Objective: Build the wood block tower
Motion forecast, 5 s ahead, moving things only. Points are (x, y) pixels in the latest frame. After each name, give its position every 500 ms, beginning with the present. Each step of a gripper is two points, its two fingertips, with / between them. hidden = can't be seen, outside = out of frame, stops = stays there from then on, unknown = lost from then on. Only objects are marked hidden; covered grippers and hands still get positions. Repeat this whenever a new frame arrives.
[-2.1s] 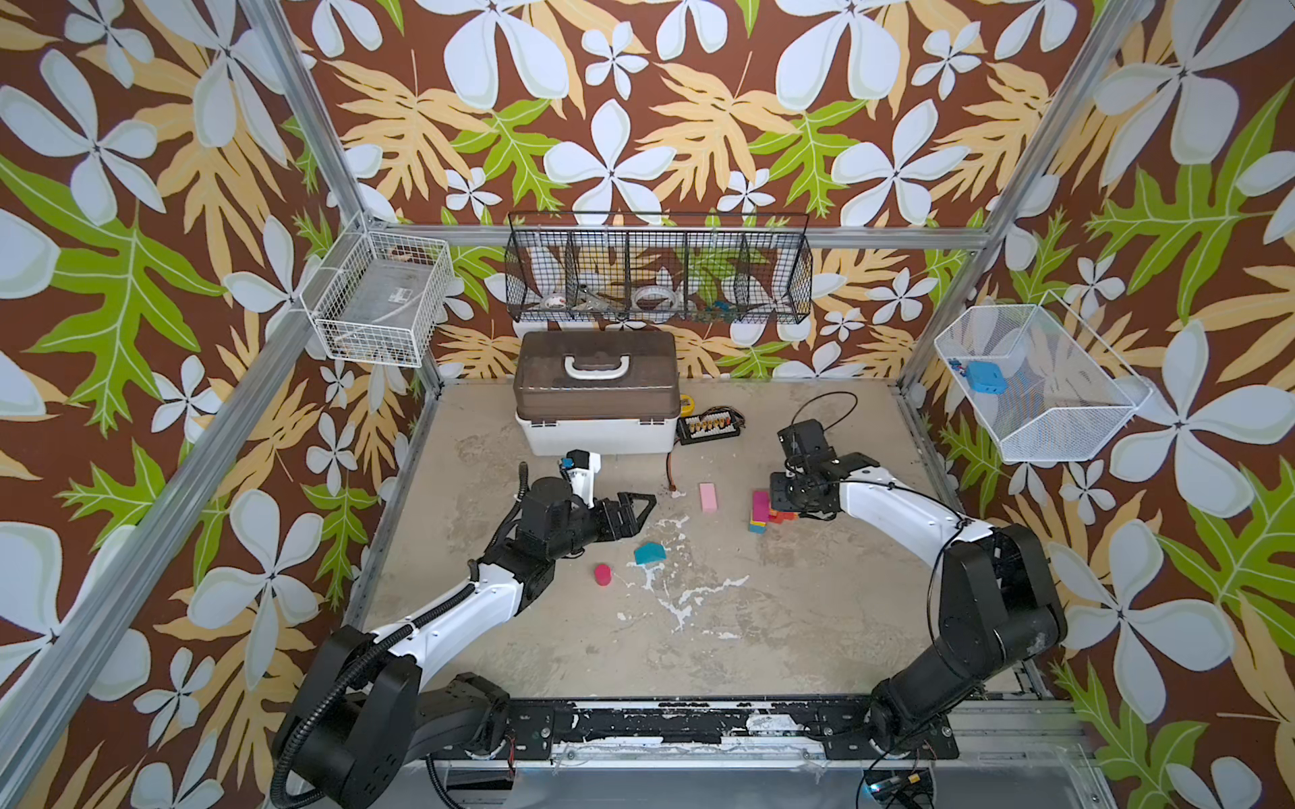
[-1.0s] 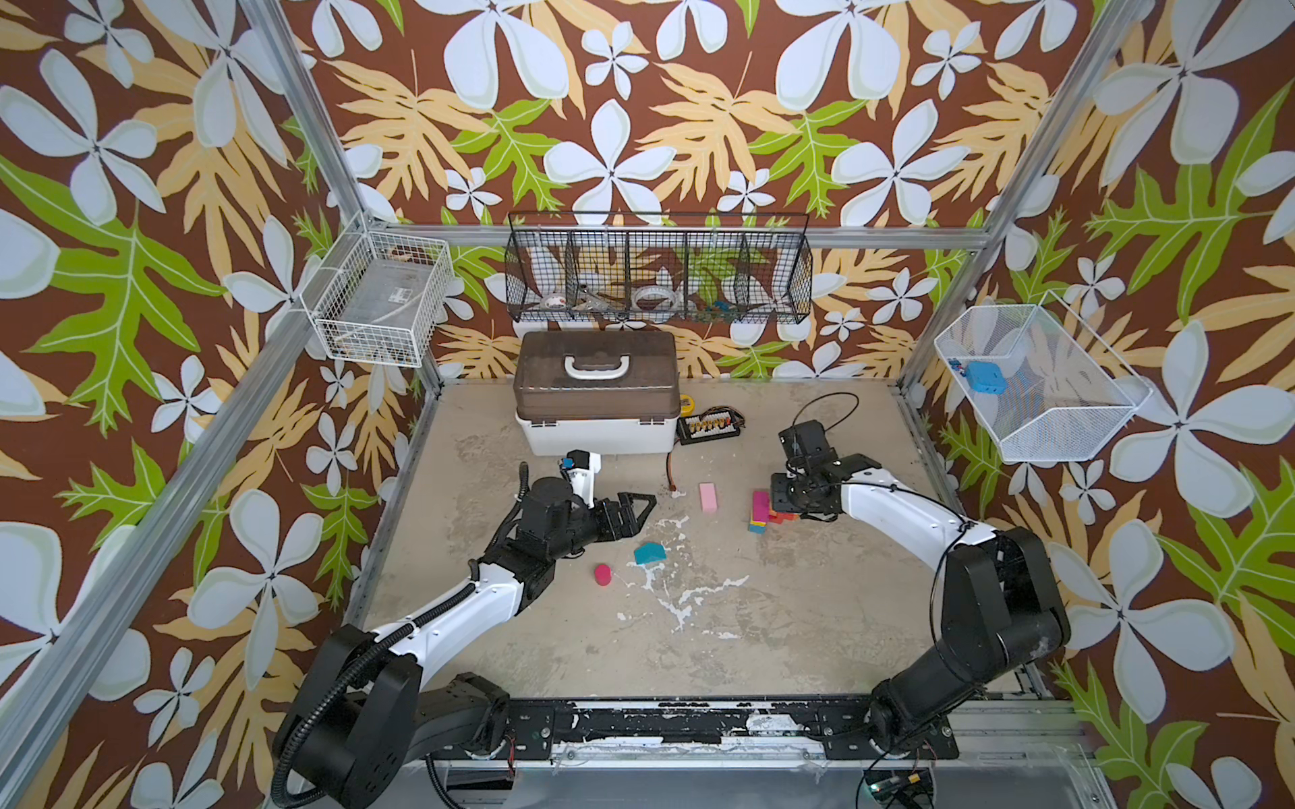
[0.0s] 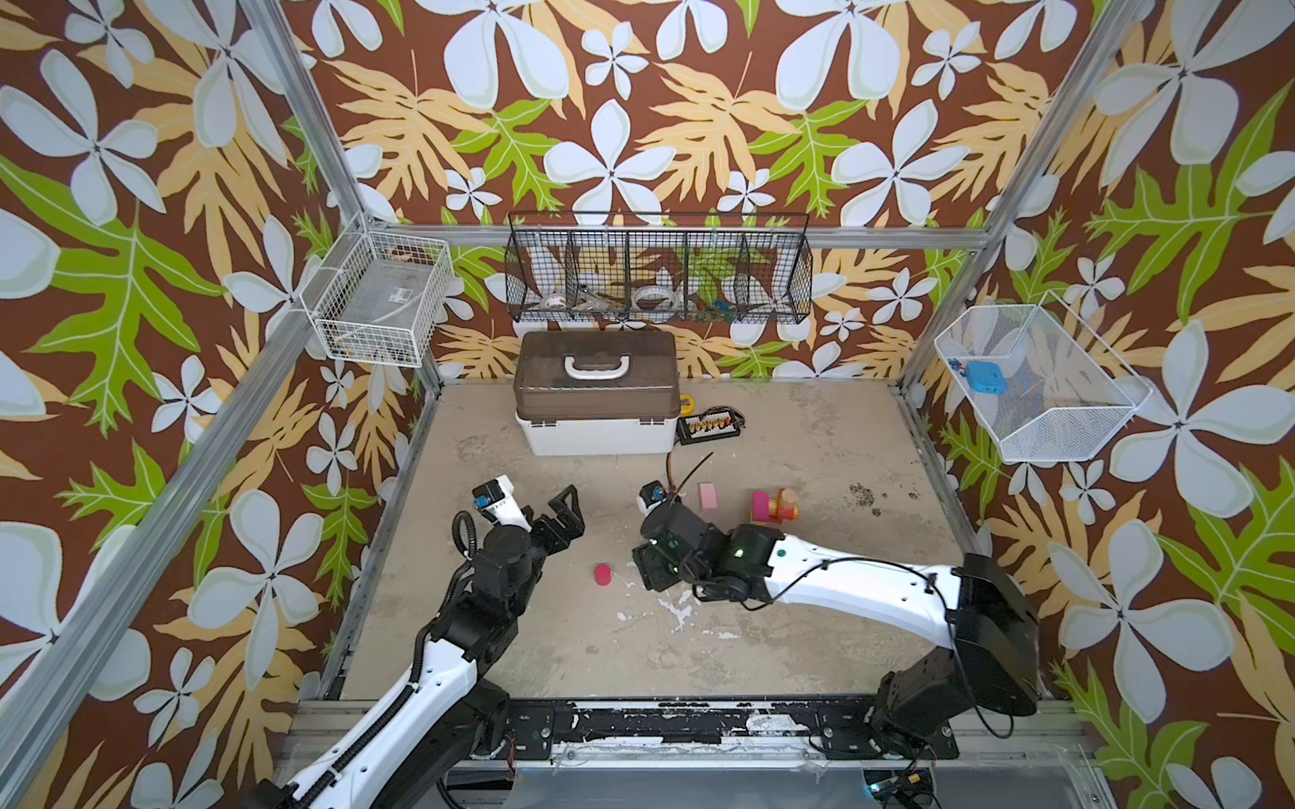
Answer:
robot's left gripper: (530, 508)/(573, 489) (519, 521)/(554, 492) (523, 515)/(557, 489) (528, 510)/(561, 486) (607, 496)/(643, 500) (637, 497)/(679, 511) stops
robot's right gripper: (634, 558)/(667, 541) (597, 580)/(626, 563) (588, 578)/(609, 566) (600, 569)/(607, 565) (686, 494)/(697, 490) (745, 492)/(756, 490) (747, 495)/(758, 493) stops

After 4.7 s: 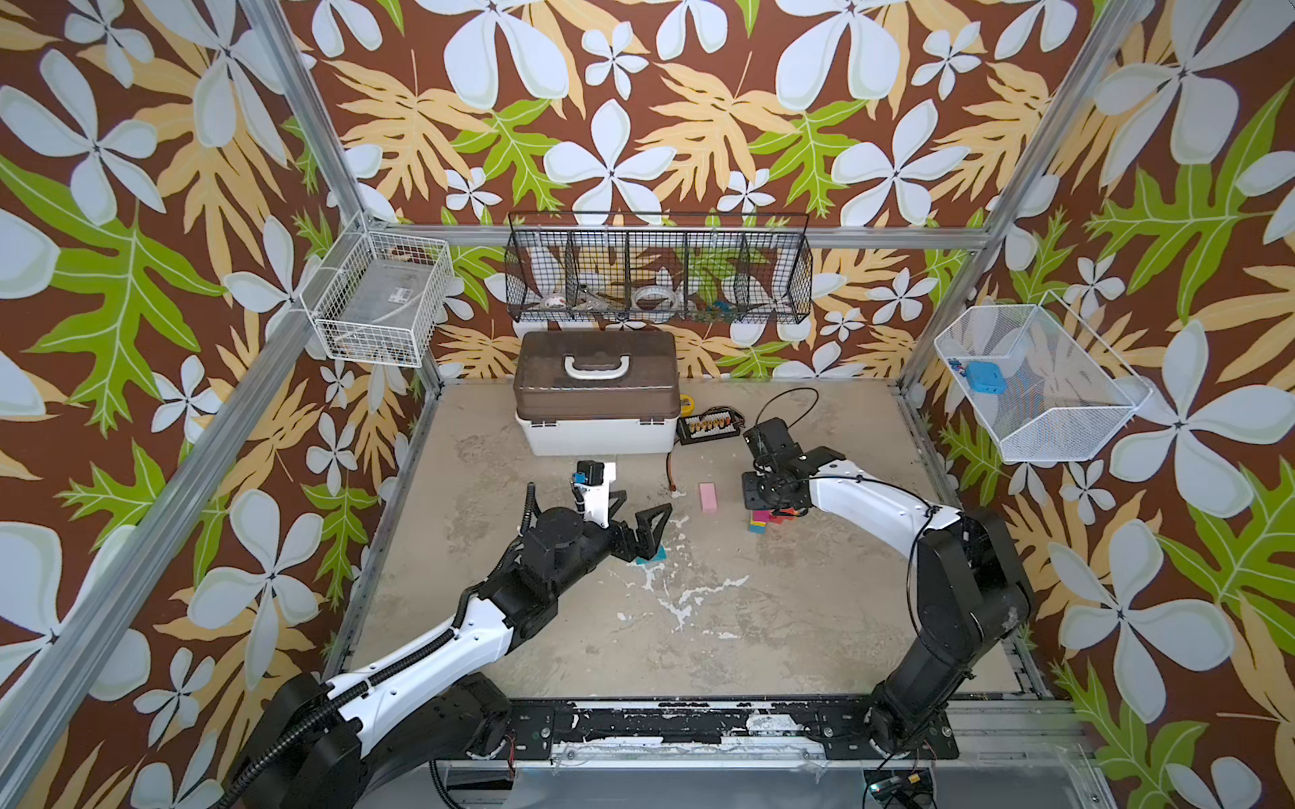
robot's left gripper: (627, 494)/(670, 508) (627, 495)/(670, 508) (627, 495)/(670, 508) (627, 495)/(670, 508) (627, 495)/(670, 508) (627, 495)/(670, 508) (597, 492)/(644, 497) (574, 496)/(622, 494) stops
robot's right gripper: (756, 495)/(766, 494) (756, 495)/(766, 494) (754, 494)/(765, 493) (751, 494)/(768, 492) (752, 493)/(771, 491) (751, 492)/(774, 490) (721, 466)/(757, 462) (694, 484)/(725, 478) (695, 498)/(720, 492) stops

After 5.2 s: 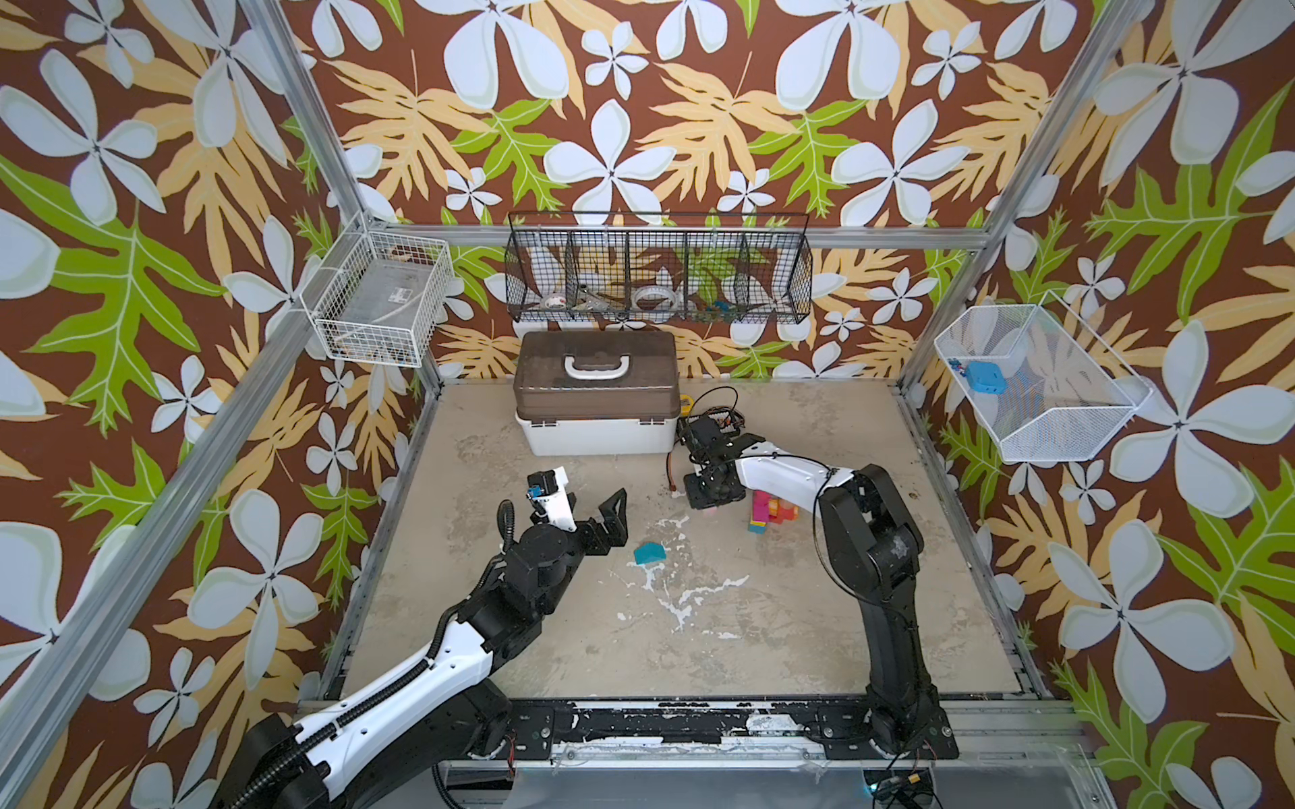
light pink rectangular block: hidden hidden (696, 459) (736, 477) (773, 481) stops
robot's right gripper: (698, 499)/(707, 497) (696, 463)/(706, 460) (691, 470)/(697, 460) (735, 488)/(736, 477) (770, 491)/(771, 480) stops

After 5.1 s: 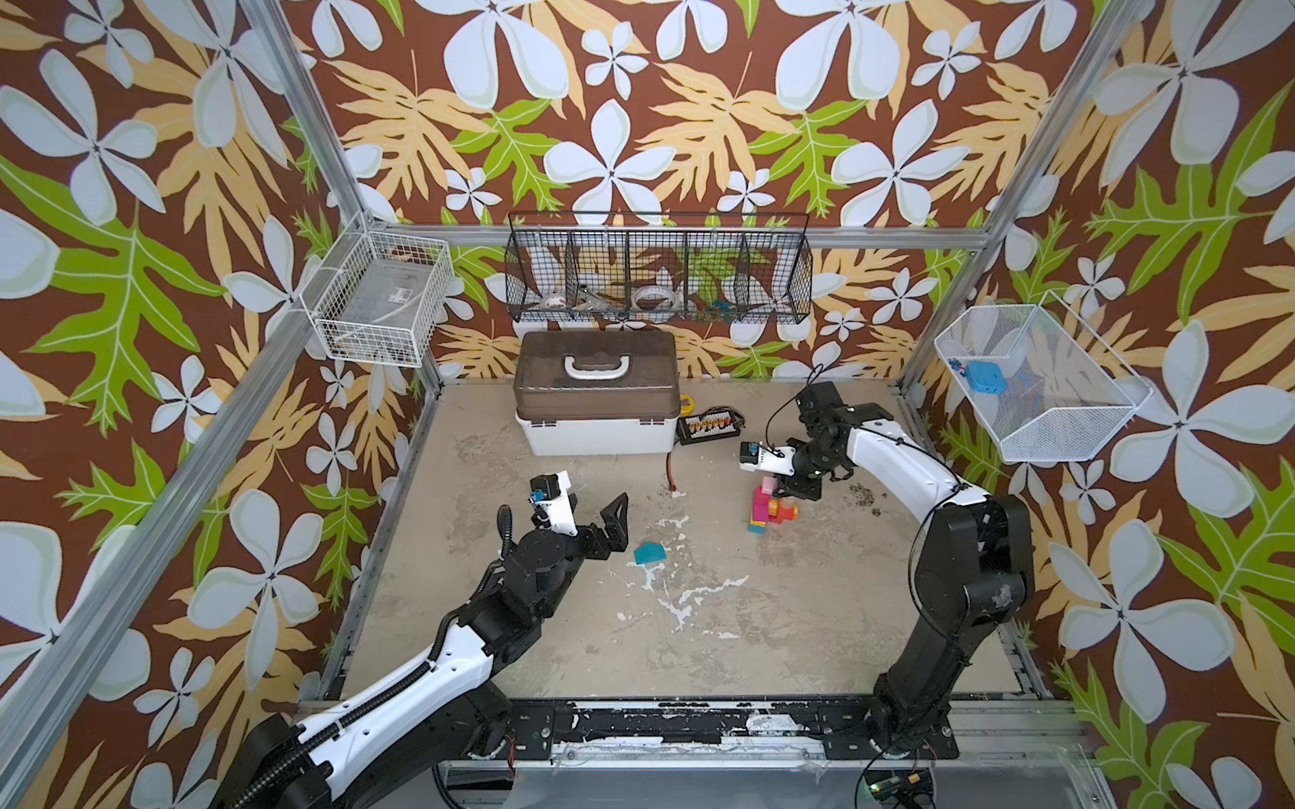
teal roof block: (650, 552) (650, 552) (650, 552) (650, 552) (650, 552) (650, 552) (650, 552) (650, 552) (663, 542) (724, 498) (766, 483)
robot's left gripper: (577, 497)/(626, 497) (577, 497)/(626, 497) (574, 495)/(623, 494) (513, 504)/(559, 484) stops
robot's right gripper: (775, 495)/(775, 483) (774, 501)/(776, 478) (768, 426)/(774, 402) (693, 468)/(695, 434) (646, 537)/(643, 506) (655, 564)/(650, 538) (650, 561)/(646, 540) (651, 558)/(648, 546) (660, 557)/(657, 545) (727, 505)/(725, 491) (777, 486)/(778, 472)

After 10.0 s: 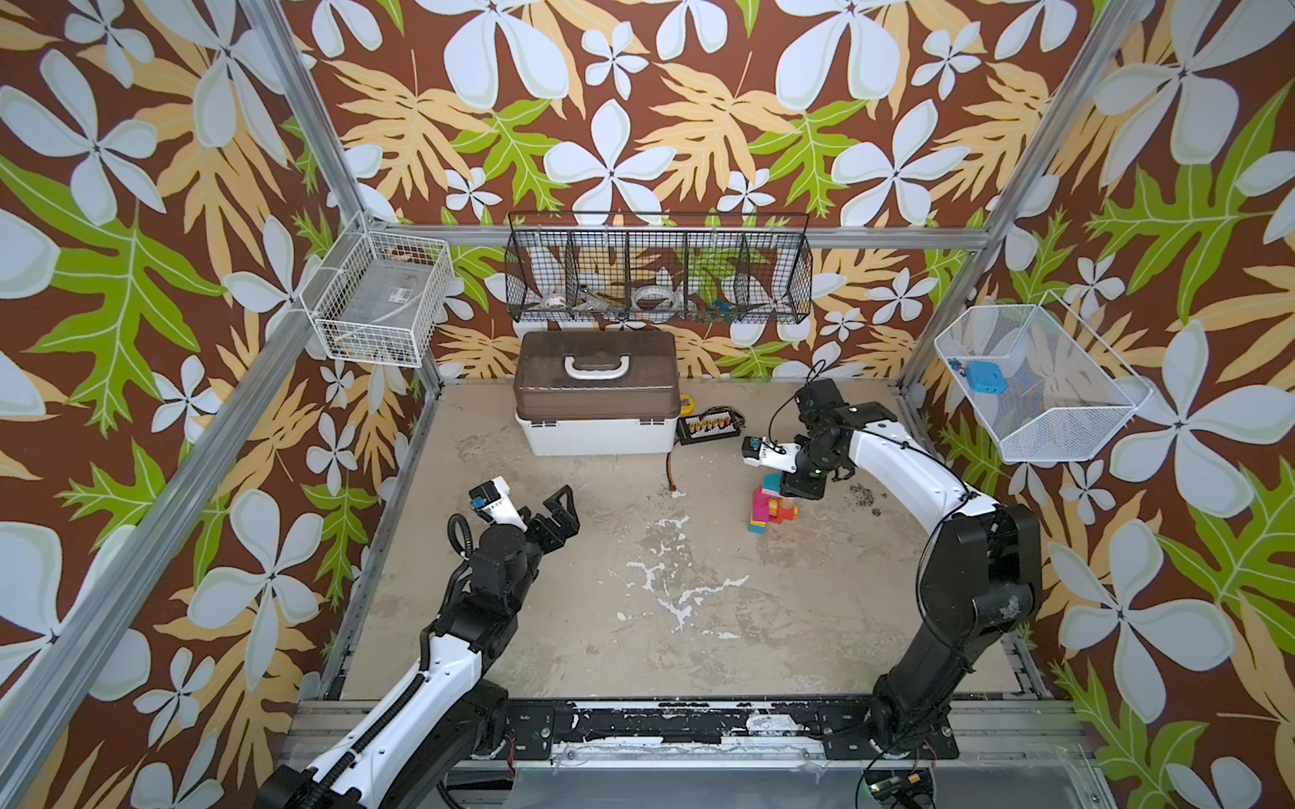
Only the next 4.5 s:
robot's left gripper: (528, 509)/(568, 489) (528, 509)/(569, 489) (528, 509)/(569, 489) (528, 509)/(569, 489) (523, 507)/(565, 487) (492, 522)/(541, 502) (457, 527)/(512, 505) (463, 521)/(519, 505) (469, 505)/(523, 492) (474, 500)/(527, 489)
robot's right gripper: (782, 495)/(786, 476) (784, 495)/(789, 476) (786, 496)/(790, 476) (787, 494)/(792, 474) (792, 473)/(800, 444) (829, 466)/(882, 458) (860, 517)/(914, 532) (856, 502)/(909, 515) (839, 490)/(891, 497) (822, 491)/(873, 490)

